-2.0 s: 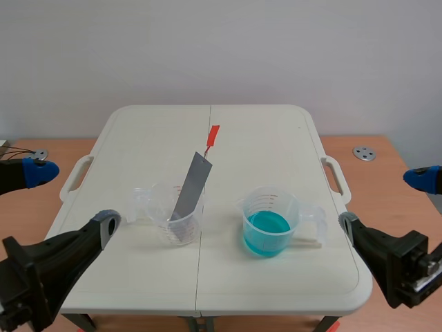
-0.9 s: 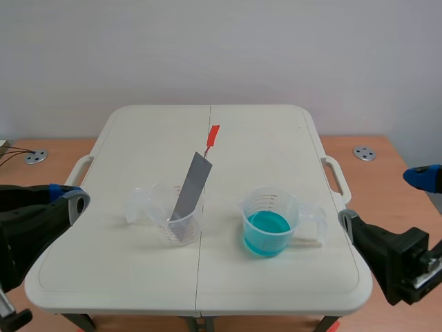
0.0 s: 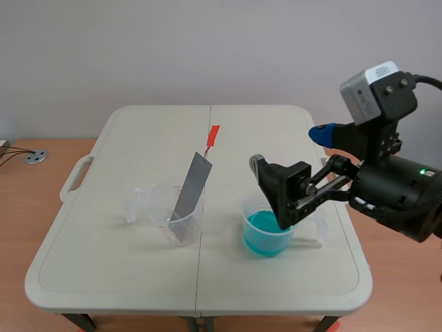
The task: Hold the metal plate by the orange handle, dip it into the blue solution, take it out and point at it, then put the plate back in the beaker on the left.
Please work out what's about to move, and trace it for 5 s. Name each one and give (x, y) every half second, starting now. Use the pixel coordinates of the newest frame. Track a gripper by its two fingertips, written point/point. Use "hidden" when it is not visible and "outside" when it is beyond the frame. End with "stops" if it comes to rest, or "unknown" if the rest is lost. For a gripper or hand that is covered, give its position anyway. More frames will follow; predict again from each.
metal plate with orange handle: (191, 190) (191, 190) (191, 190) (191, 190) (191, 190) (191, 190) (189, 190) (182, 188) (168, 186) (173, 166) (169, 140)
robot's right gripper: (263, 160)/(318, 137) (222, 143)/(274, 134) (203, 132)/(252, 133) (177, 126)/(225, 128) (176, 124)/(224, 132) (170, 134)/(218, 143) (190, 134)/(203, 136) (186, 132)/(187, 132) (160, 134)/(160, 134) (157, 121)/(157, 121) (146, 78)/(146, 78)

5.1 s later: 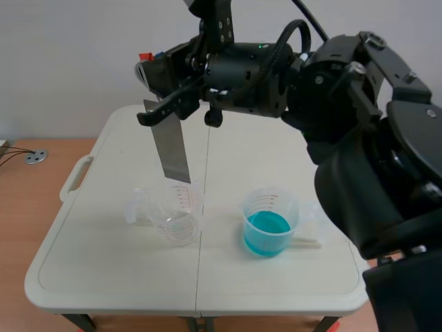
metal plate with orange handle: (168, 134) (190, 134) (213, 134) (244, 133) (275, 132) (300, 131) (299, 132) (298, 132) (297, 132) (295, 135) (289, 151)
robot's left gripper: outside outside outside (77, 196)/(77, 196) (176, 186)/(176, 186) (215, 179)/(215, 179) (242, 181)/(242, 181) (244, 186)/(244, 186) (152, 137)/(152, 137) outside outside
robot's right gripper: (144, 70)/(144, 70) (136, 50)/(136, 50) (198, 54)/(198, 53) (275, 60)/(276, 59) (310, 49)/(310, 48) (299, 53)/(300, 53) (299, 53)/(300, 53) (299, 53)/(300, 53) (299, 51)/(300, 51) (299, 51)/(300, 50) (289, 79)/(289, 79)

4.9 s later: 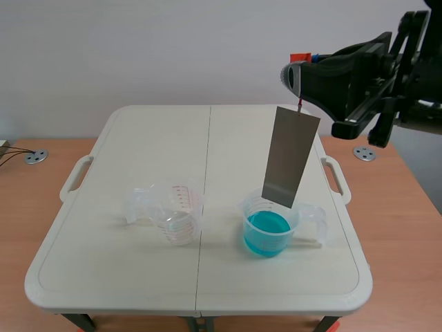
metal plate with orange handle: (290, 147) (285, 164) (275, 187) (269, 195) (271, 199) (271, 199) (271, 199) (271, 199) (271, 198) (271, 187) (273, 163)
robot's right gripper: (292, 74)/(292, 74) (283, 102)/(284, 101) (271, 134)/(271, 133) (268, 143)/(268, 143) (272, 148)/(272, 148) (272, 148)/(272, 148) (272, 148)/(272, 148) (272, 148)/(272, 148) (272, 148)/(272, 148) (272, 133)/(272, 133) (276, 99)/(277, 98)

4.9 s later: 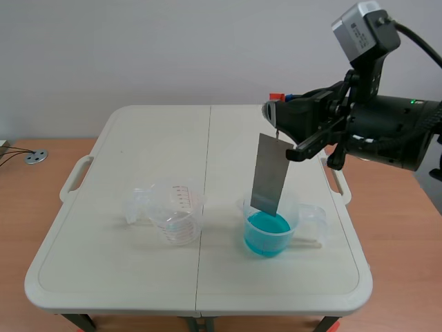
metal plate with orange handle: (271, 167) (280, 145) (277, 128) (276, 128) (275, 128) (275, 128) (276, 127) (270, 116) (247, 98) (217, 77) (183, 92)
robot's left gripper: outside outside outside (97, 186)/(97, 186) (182, 183)/(182, 183) (223, 180)/(223, 180) (223, 183)/(223, 183) (110, 147)/(110, 147) outside outside outside
robot's right gripper: (272, 107)/(272, 106) (281, 71)/(282, 71) (277, 42)/(278, 42) (277, 43)/(277, 43) (277, 43)/(277, 43) (277, 43)/(277, 43) (277, 43)/(277, 43) (277, 44)/(277, 44) (248, 3)/(248, 3) outside (161, 4)/(161, 4)

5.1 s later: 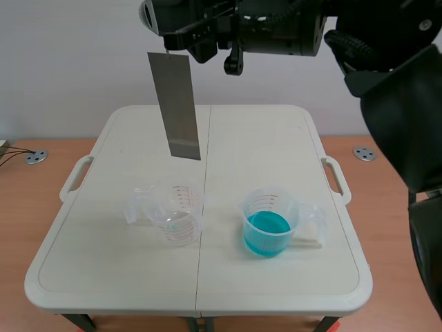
metal plate with orange handle: (176, 97) (159, 129) (152, 144) (158, 161) (164, 176) (165, 199) (165, 203) (168, 200) (176, 194) (183, 190) (182, 190)
robot's right gripper: (151, 12)/(152, 12) (129, 60)/(129, 60) (130, 74)/(130, 74) (134, 94)/(135, 94) (144, 116)/(144, 115) (144, 146)/(144, 146) (142, 152)/(143, 152) (149, 151)/(149, 151) (142, 159)/(178, 149) (165, 149)/(209, 137) (234, 145)/(278, 124)

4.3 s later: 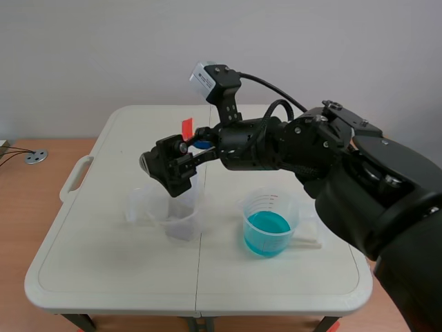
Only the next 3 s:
robot's left gripper: outside outside outside outside/(30, 149) outside/(75, 175) outside/(75, 178) (6, 157)/(82, 203)
robot's right gripper: (149, 158)/(195, 143) (210, 137)/(253, 122) (264, 175)/(310, 147) (291, 206)/(346, 164) (314, 227)/(370, 181) (314, 227)/(370, 181) (316, 235)/(372, 187)

